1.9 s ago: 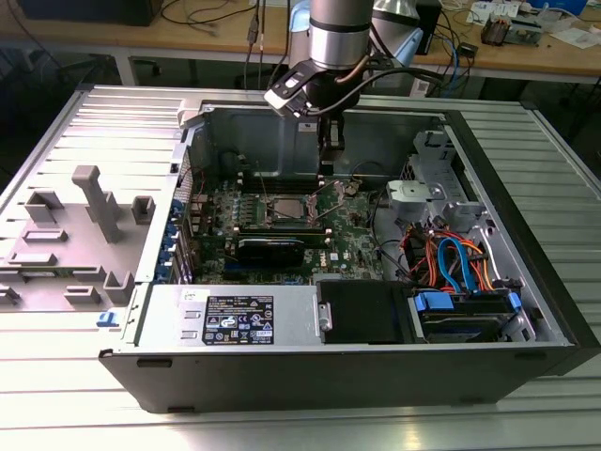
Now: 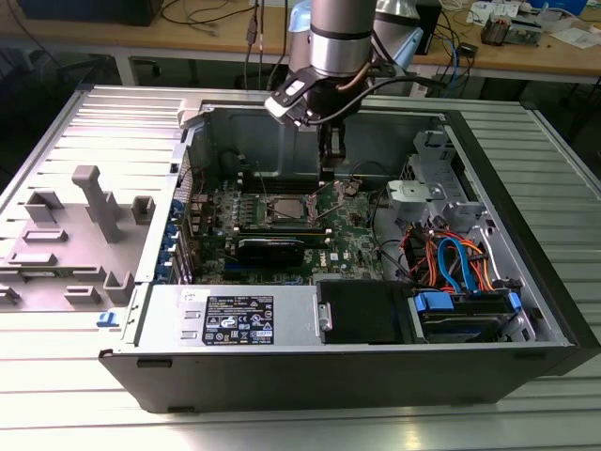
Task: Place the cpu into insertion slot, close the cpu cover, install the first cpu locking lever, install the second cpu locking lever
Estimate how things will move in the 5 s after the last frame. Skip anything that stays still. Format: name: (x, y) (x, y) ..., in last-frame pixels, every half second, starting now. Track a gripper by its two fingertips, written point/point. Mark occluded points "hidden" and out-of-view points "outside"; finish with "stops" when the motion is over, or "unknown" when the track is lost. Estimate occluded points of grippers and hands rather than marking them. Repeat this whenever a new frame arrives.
gripper: (326, 180)/(326, 180) (326, 181)/(326, 181) (328, 179)/(328, 179) (332, 180)/(332, 179) (339, 180)/(339, 179) (343, 180)/(343, 180) (344, 180)/(344, 180) (345, 180)/(345, 180) (350, 180)/(350, 180) (353, 183)/(353, 183) (355, 184)/(355, 184)

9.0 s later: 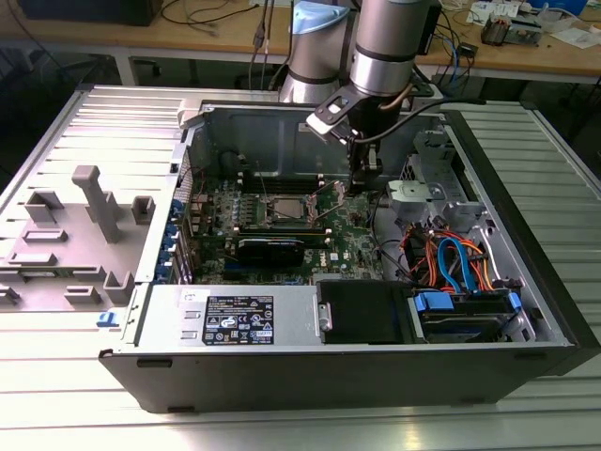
gripper: (354, 192)/(354, 191) (354, 193)/(354, 193) (351, 194)/(351, 194) (348, 194)/(348, 194) (348, 194)/(348, 194) (348, 194)/(348, 194) (346, 194)/(346, 194) (344, 194)/(344, 194) (341, 194)/(341, 194) (338, 194)/(338, 194) (337, 194)/(336, 194)

